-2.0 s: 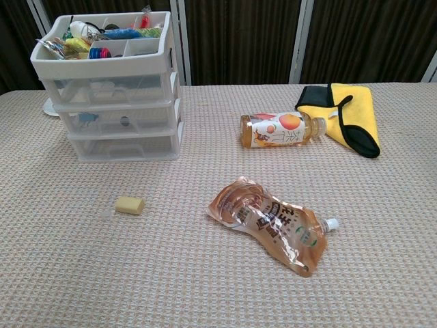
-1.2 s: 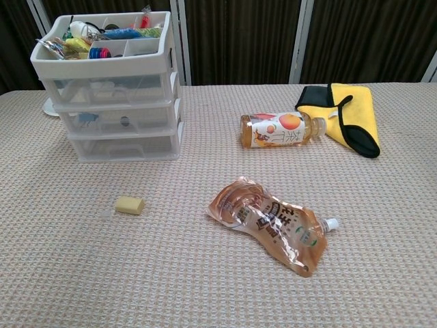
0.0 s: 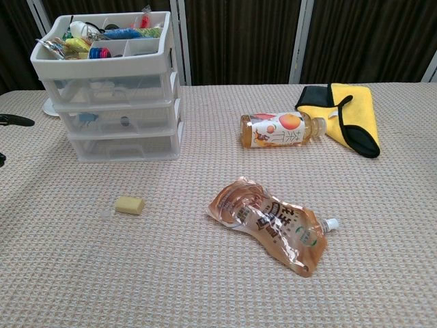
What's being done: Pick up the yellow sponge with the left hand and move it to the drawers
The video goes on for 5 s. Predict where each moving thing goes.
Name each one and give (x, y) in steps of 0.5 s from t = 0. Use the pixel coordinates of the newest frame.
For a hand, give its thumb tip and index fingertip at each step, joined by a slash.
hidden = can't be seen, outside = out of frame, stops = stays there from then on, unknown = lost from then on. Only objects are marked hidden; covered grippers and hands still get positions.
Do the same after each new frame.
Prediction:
yellow sponge: (130, 205) (130, 205) (130, 205) (130, 205) (130, 204) (131, 204) (130, 206) (132, 208) (124, 224) (118, 228) (118, 228)
translucent plastic drawer: (126, 142) (126, 142) (126, 142) (126, 142) (126, 142) (127, 142) (130, 143) (134, 146) stops
robot hand: (0, 135)/(33, 123) (74, 153)/(99, 143) (91, 158)/(106, 150) (109, 159)/(122, 155) (123, 158)/(133, 156) (131, 158)/(141, 157) (139, 159)/(150, 158) (141, 161)/(155, 161) (137, 178)/(158, 176) (120, 171)/(147, 166) (96, 147)/(124, 137)

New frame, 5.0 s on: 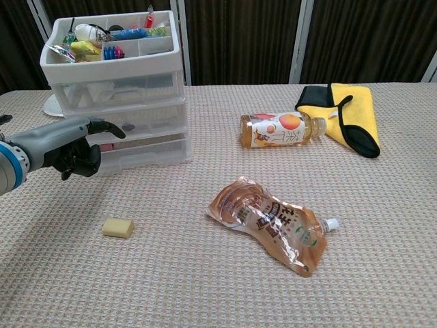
yellow sponge: (118, 228) (118, 228) (118, 228) (118, 228) (118, 228) (118, 228) (118, 228) (118, 228) (123, 225) (127, 220) (127, 169)
translucent plastic drawer: (135, 149) (135, 149) (135, 153) (137, 159) stops
robot hand: (96, 147)/(124, 137) (89, 154)/(113, 147) (87, 163)/(111, 161) (92, 171)/(117, 173) (91, 169)/(118, 163) (106, 202)/(125, 158) (84, 233)/(106, 200) (100, 236)/(118, 208) (115, 232)/(127, 217) (120, 225)/(132, 211) (121, 175)/(132, 161)

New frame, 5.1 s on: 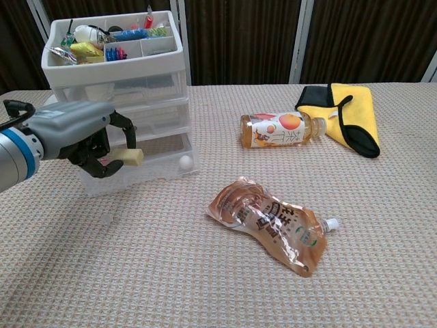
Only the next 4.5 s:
yellow sponge: (127, 156) (114, 151) (115, 163) (117, 169) hidden hidden hidden hidden hidden (116, 150)
translucent plastic drawer: (138, 161) (138, 161) (138, 161) (138, 161) (138, 161) (138, 161) (138, 161) (137, 158) (135, 150) (134, 145)
robot hand: (122, 163)/(132, 148) (109, 154)/(119, 142) (108, 160)/(119, 146) (117, 164)/(134, 162) (122, 182)/(141, 188) (123, 205)/(140, 210) (124, 209)/(139, 215) (118, 201)/(131, 206) (106, 187)/(118, 192) (92, 178)/(103, 184)

